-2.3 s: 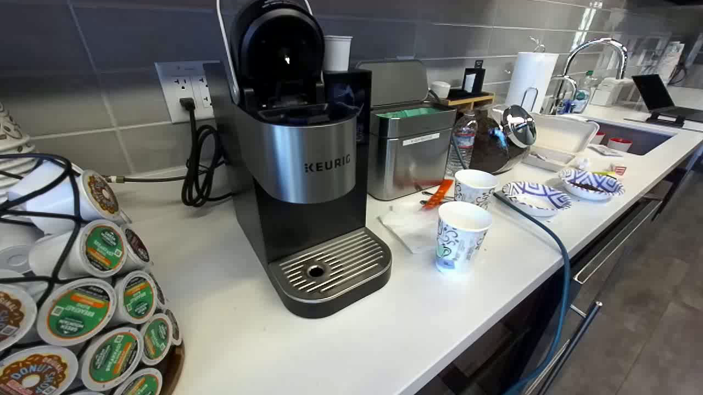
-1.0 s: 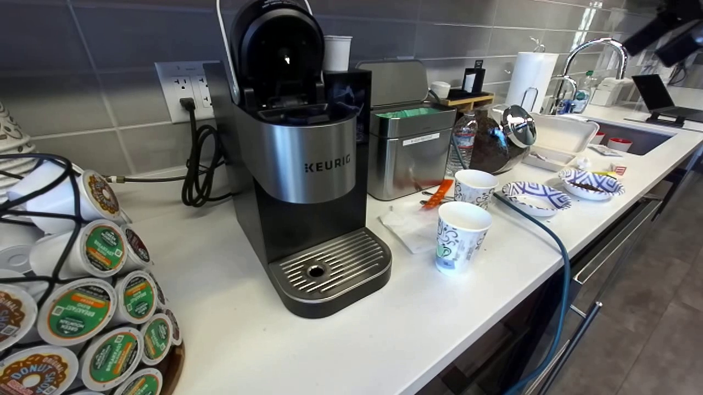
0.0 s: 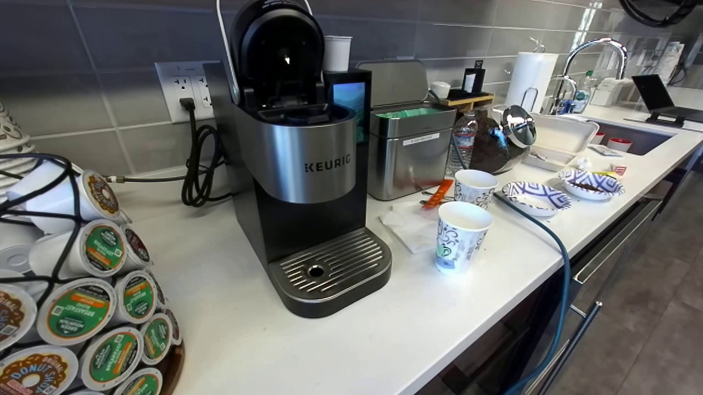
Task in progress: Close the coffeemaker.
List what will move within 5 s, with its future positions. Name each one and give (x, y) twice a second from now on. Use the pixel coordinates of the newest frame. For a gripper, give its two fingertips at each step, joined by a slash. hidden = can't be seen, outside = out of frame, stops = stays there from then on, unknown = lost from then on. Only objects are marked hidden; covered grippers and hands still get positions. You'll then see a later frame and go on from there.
gripper: outside outside outside outside outside outside outside (306, 13)/outside (299, 20)/outside (296, 29)/outside (297, 19)/outside

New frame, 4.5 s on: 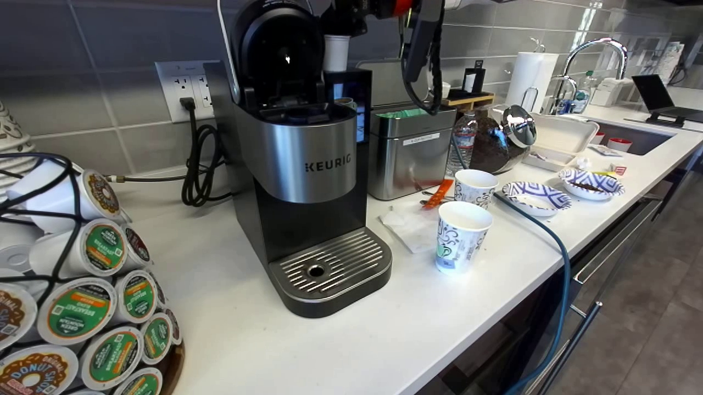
coffeemaker lid with silver handle: (276, 46) (276, 46) (279, 46) (290, 55) (278, 47) stops
gripper: (296, 28)/outside (297, 18)/outside (302, 9)/outside (320, 11)/outside (374, 73)/(367, 24) outside (339, 3)/outside outside outside outside (293, 10)/outside

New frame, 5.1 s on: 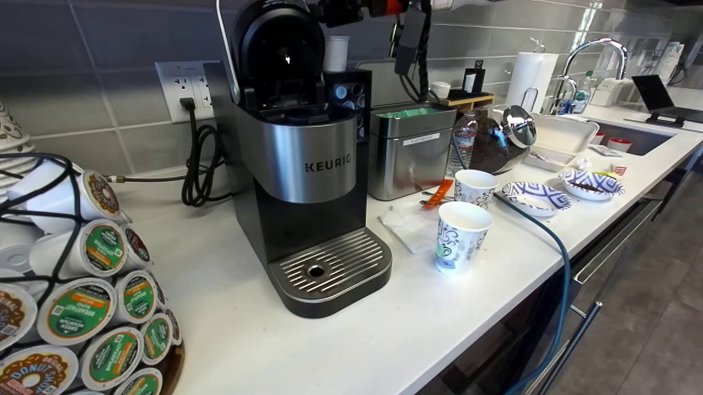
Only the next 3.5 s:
coffeemaker lid with silver handle: (276, 46) (276, 46) (277, 46) (284, 52) (291, 61) (294, 93) stops
gripper: (293, 16)/outside (292, 32)/outside (297, 22)/outside (305, 16)/outside (328, 30)/outside (354, 85)/(334, 38) (374, 63)/(354, 26) (489, 10)/outside

